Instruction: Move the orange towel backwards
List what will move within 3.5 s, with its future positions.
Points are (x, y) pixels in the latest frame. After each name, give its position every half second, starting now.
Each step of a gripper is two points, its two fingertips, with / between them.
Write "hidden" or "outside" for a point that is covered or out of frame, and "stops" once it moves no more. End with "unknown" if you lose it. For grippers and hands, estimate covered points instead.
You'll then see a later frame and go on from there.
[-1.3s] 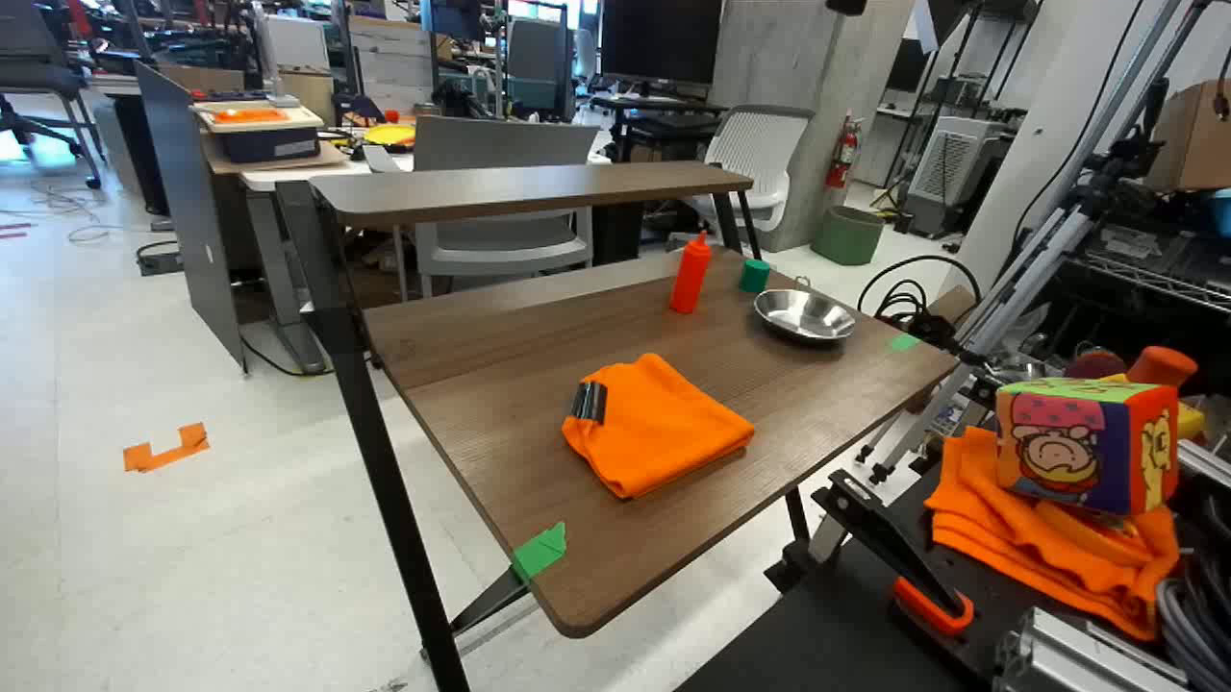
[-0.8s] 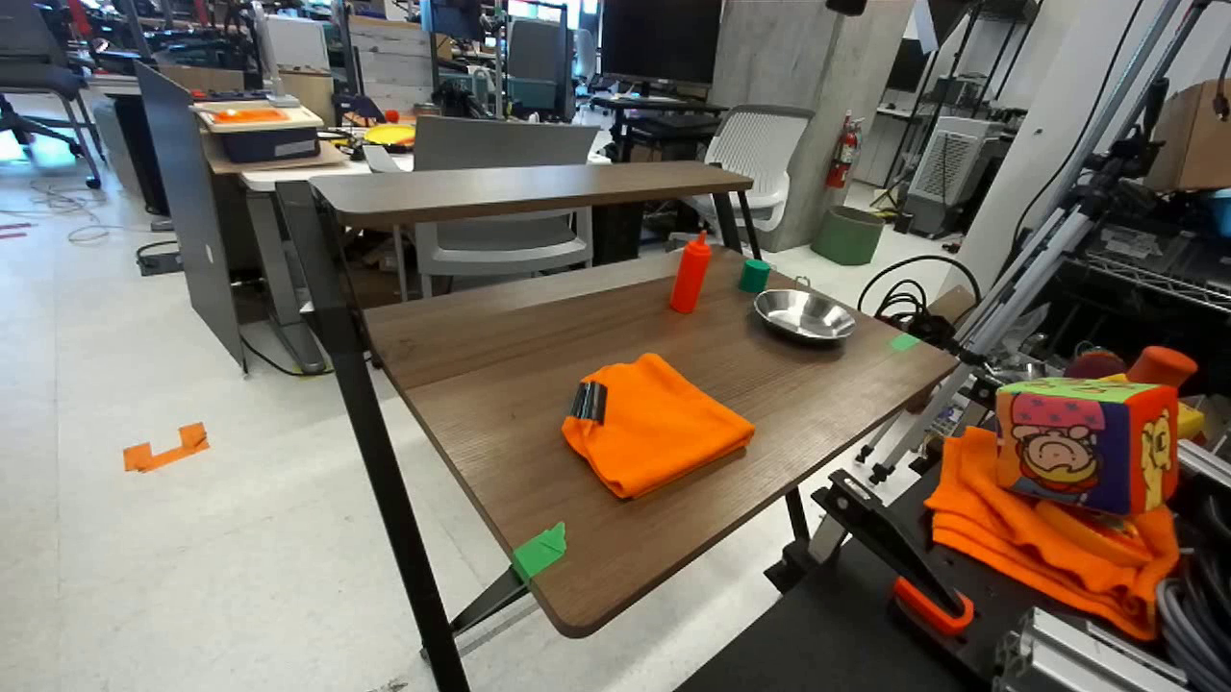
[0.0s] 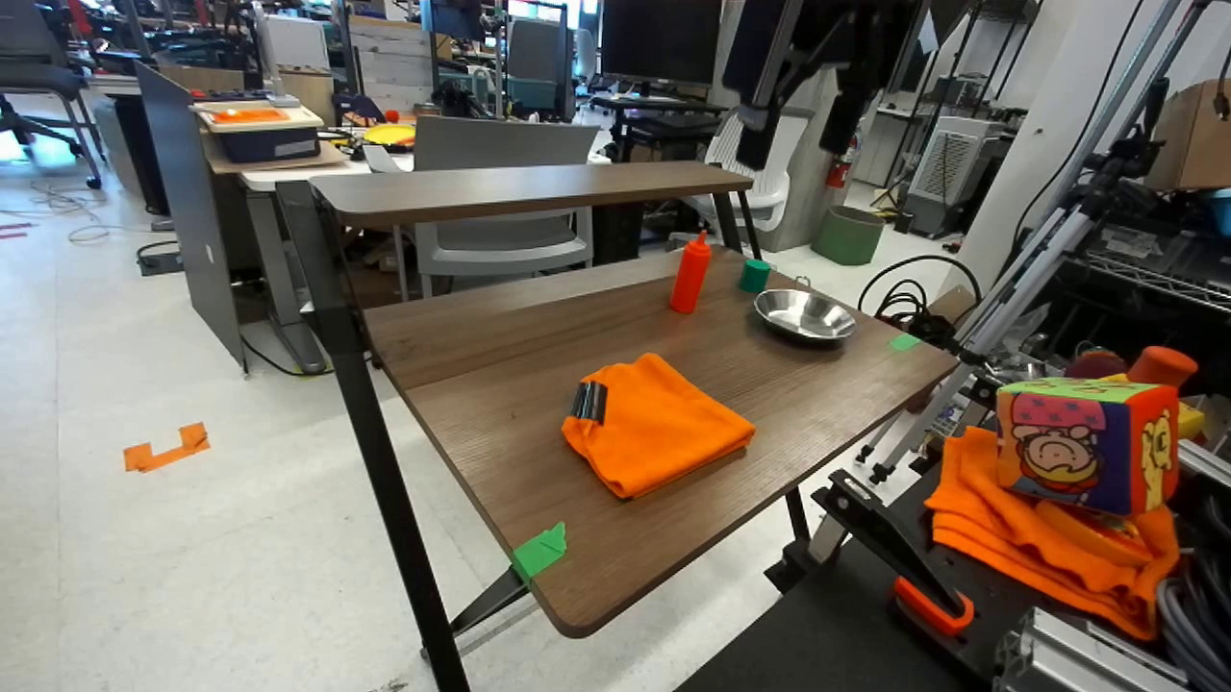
orange towel: (656, 425) (656, 425) (656, 425) (648, 419) (630, 383) (610, 356) (592, 344) (574, 331)
gripper: (826, 152)/(752, 166) (755, 279)/(696, 305) (698, 364)/(641, 395) (687, 416)/(629, 449) (660, 374)/(598, 398) (638, 339)/(575, 364) (607, 310)/(551, 341) (561, 280)/(510, 311)

